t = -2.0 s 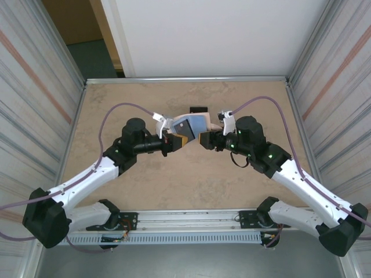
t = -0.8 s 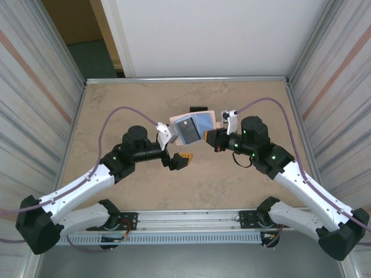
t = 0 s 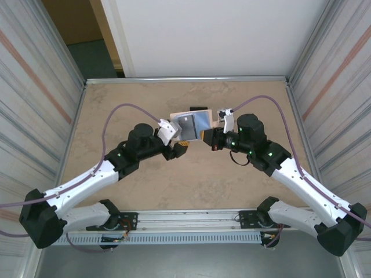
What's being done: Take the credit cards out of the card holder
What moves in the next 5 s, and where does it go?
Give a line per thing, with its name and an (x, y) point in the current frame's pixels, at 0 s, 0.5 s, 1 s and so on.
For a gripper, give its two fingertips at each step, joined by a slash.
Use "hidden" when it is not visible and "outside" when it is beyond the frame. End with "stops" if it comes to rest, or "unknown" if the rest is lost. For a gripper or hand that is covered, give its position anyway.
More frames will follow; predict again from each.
pink card holder with blue sleeves: (192, 126) (192, 126) (191, 126) (192, 127) (193, 129) (193, 131) (193, 133) (192, 137) (192, 142) (194, 146) (195, 151)
black credit card: (186, 128) (187, 127) (186, 129) (187, 130) (187, 133) (186, 135) (186, 138) (185, 141) (185, 145) (187, 149) (189, 153)
robot's left gripper: (180, 130)/(189, 141) (182, 131)/(190, 142) (186, 132)/(191, 140) (188, 136)/(189, 138) (189, 140)/(191, 144) (190, 142)/(191, 145) (188, 147)/(188, 149) (185, 148)/(186, 149) (185, 154)/(186, 154) (187, 153)/(188, 154) (188, 164)/(189, 164)
robot's right gripper: (201, 131)/(202, 131) (201, 132)/(201, 132) (200, 132)/(201, 132) (202, 132)/(202, 131) (204, 133)/(204, 133) (203, 134)/(206, 133) (215, 131)/(223, 130) (216, 132)/(226, 132) (212, 133)/(217, 133) (198, 141)/(200, 140) (201, 141)/(204, 140)

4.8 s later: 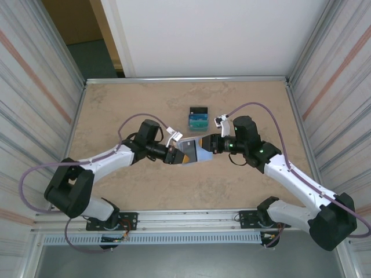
pink card holder with blue sleeves: (195, 150) (196, 154) (197, 157) (198, 160) stops
black credit card: (188, 152) (190, 155) (191, 158) (192, 160) stops
robot's left gripper: (189, 159)/(189, 159) (191, 168)/(192, 168) (191, 168)/(193, 168) (193, 166)/(195, 166) (182, 161)/(188, 161) (179, 156)/(186, 159) (182, 159)/(187, 161) stops
robot's right gripper: (199, 140)/(202, 139) (202, 141)/(205, 141) (204, 140)/(208, 140) (204, 140)/(209, 140) (206, 140)/(212, 141) (208, 148)/(212, 149) (204, 158)/(207, 160) (201, 161)/(203, 162) (198, 159)/(200, 160) (198, 157)/(198, 157) (199, 157)/(199, 157)

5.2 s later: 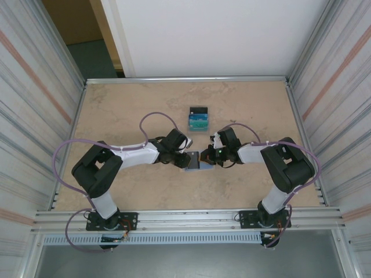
black credit card: (194, 160) (196, 160) (197, 160) (198, 160) (198, 160) (198, 160) (197, 159) (198, 159) (204, 157) (206, 151) (209, 145)
robot's left gripper: (183, 158)/(188, 160) (182, 156)/(188, 160) (175, 148)/(191, 158) (177, 147)/(193, 159) (178, 147)/(193, 159) (177, 148)/(193, 159) (177, 148)/(193, 159) (177, 148)/(193, 160) (175, 149)/(191, 160) (169, 138)/(187, 148) (165, 130)/(184, 140)
robot's right gripper: (199, 158)/(200, 158) (202, 158)/(202, 158) (203, 158)/(203, 158) (204, 158)/(204, 158) (202, 155)/(205, 156) (201, 156)/(205, 157) (200, 155)/(201, 156) (201, 154)/(201, 154) (208, 153)/(208, 153) (213, 146)/(213, 146) (212, 140)/(212, 140)

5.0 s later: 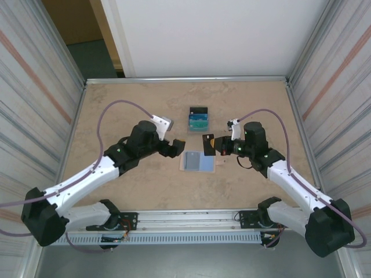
black credit card: (209, 145) (204, 148) (199, 152) (195, 154) (196, 155) (195, 156) (192, 156) (187, 146) (184, 134) (185, 132) (186, 129)
robot's left gripper: (165, 130)/(184, 140) (174, 130)/(187, 145) (185, 135)/(191, 152) (192, 146)/(193, 156) (188, 146)/(189, 153) (186, 146)/(186, 154) (192, 155)/(192, 155) (182, 144)/(182, 145) (180, 129)/(180, 129) (182, 125)/(182, 125) (182, 125)/(182, 125)
robot's right gripper: (212, 140)/(212, 140) (204, 144)/(204, 144) (201, 147)/(201, 147) (196, 150)/(196, 150) (197, 150)/(197, 150) (195, 151)/(195, 151) (194, 153)/(194, 152) (206, 137)/(212, 133) (200, 131)/(205, 130) (191, 130)/(194, 127) (191, 126)/(191, 126)

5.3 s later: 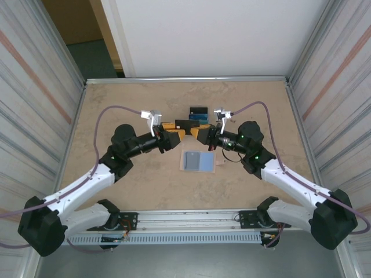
black credit card: (187, 127) (194, 139) (195, 145) (196, 145) (192, 129) (194, 119) (196, 109) (198, 110) stops
robot's left gripper: (180, 125)/(185, 130) (181, 119)/(186, 134) (192, 136)/(193, 146) (194, 142)/(194, 142) (189, 127)/(189, 127) (192, 111)/(192, 111) (194, 106)/(194, 106) (196, 107)/(196, 107) stops
robot's right gripper: (192, 128)/(192, 128) (200, 140)/(200, 140) (200, 145)/(200, 145) (200, 145)/(200, 144) (205, 144)/(218, 130) (221, 127)/(241, 123) (233, 124)/(253, 125) (235, 123)/(255, 126) (232, 124)/(252, 127) (230, 125)/(249, 128) (228, 125)/(247, 127)

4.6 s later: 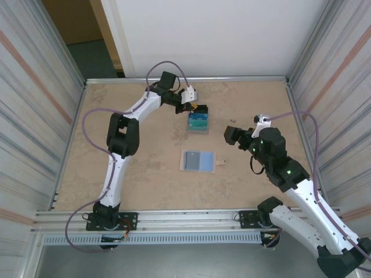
black credit card: (199, 109) (199, 108) (194, 111) (194, 111) stops
robot's left gripper: (198, 105)/(198, 105) (197, 107)/(197, 107) (193, 113)/(193, 113) (192, 113)/(192, 115) (192, 106)/(193, 111) (187, 96)/(191, 114) (162, 102)/(177, 117) (132, 121)/(152, 123) (128, 130)/(147, 128) stops
robot's right gripper: (229, 125)/(249, 128) (228, 125)/(247, 127) (228, 125)/(247, 128) (228, 127)/(247, 129) (227, 127)/(246, 130) (226, 129)/(244, 132) (214, 143)/(230, 145) (186, 158)/(197, 156) (186, 163)/(194, 162) (185, 162)/(194, 161) (188, 162)/(193, 161)

